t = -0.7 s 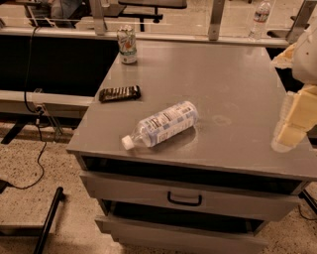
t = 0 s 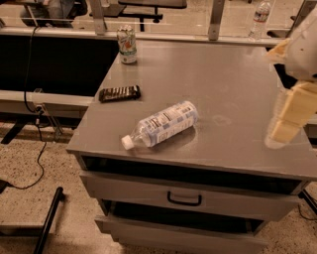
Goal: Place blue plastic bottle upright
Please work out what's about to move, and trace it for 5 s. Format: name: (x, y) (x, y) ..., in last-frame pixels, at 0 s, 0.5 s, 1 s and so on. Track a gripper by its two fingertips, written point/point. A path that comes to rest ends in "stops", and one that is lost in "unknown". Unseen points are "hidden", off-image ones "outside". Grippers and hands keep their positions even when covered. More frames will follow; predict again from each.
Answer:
clear plastic bottle with blue and white label: (162, 125) (162, 125) (162, 125) (162, 125) (162, 125) (162, 125) (164, 126) (168, 120) (170, 104) (167, 84) (157, 67)
robot gripper with yellow fingers: (272, 144)/(266, 58) (242, 148)/(222, 69) (211, 151)/(177, 80) (186, 154)/(143, 90) (175, 156)/(133, 98) (163, 156)/(131, 109) (153, 147)/(140, 123) (155, 140)/(145, 117) (159, 119)/(147, 97) (159, 94)/(146, 70) (150, 72)/(140, 44)

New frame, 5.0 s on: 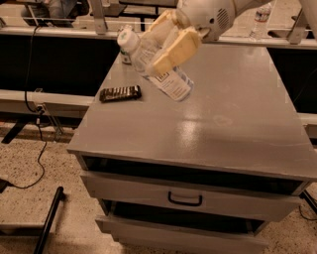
clear plastic bottle with blue and white label: (157, 67) (166, 86) (168, 94) (166, 97) (159, 87) (162, 84) (165, 89) (162, 97) (162, 101) (164, 104) (166, 105)
robot gripper with yellow fingers: (150, 72)/(140, 44) (157, 87)/(153, 61) (159, 93)/(157, 69) (158, 97)/(157, 72) (154, 89)/(156, 63) (157, 88)/(162, 61) (160, 91)/(167, 67) (157, 96)/(164, 74) (156, 99)/(162, 78) (161, 113)/(167, 73) (168, 122)/(173, 63)

